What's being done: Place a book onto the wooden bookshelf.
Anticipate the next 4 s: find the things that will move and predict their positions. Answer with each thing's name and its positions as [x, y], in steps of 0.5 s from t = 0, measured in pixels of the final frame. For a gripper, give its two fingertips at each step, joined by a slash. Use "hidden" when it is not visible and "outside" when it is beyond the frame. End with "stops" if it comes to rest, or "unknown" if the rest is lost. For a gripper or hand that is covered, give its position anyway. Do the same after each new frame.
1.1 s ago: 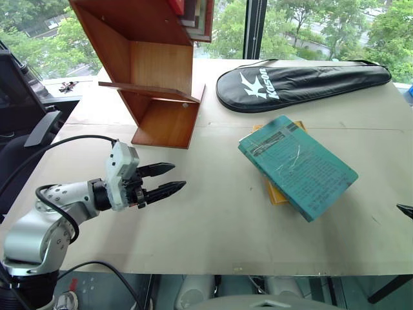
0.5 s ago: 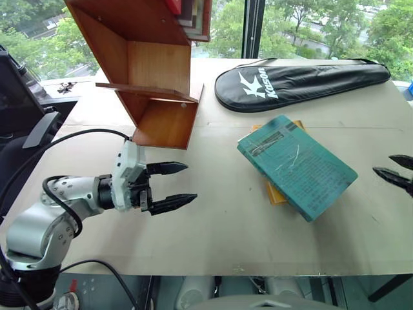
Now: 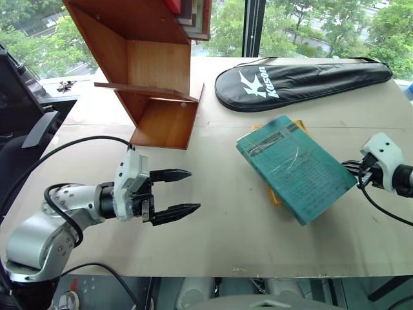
teal book: [295, 167] [290, 171] [288, 172] [286, 172] [269, 155] [256, 113] [225, 45] [167, 63] [170, 77]
left gripper: [192, 174]/[201, 205] [214, 173]/[219, 197] [242, 172]/[242, 187] [270, 170]/[265, 177] [250, 161]/[246, 166] [231, 129]/[227, 134] [196, 59]/[192, 67] [151, 57]/[150, 70] [157, 67]/[156, 83]
right gripper: [329, 167]/[334, 163] [328, 179]/[336, 164] [338, 195]/[349, 166] [347, 212]/[361, 169] [345, 202]/[362, 162] [350, 188]/[370, 152] [361, 168]/[382, 134] [352, 152]/[371, 114] [350, 143]/[367, 100]

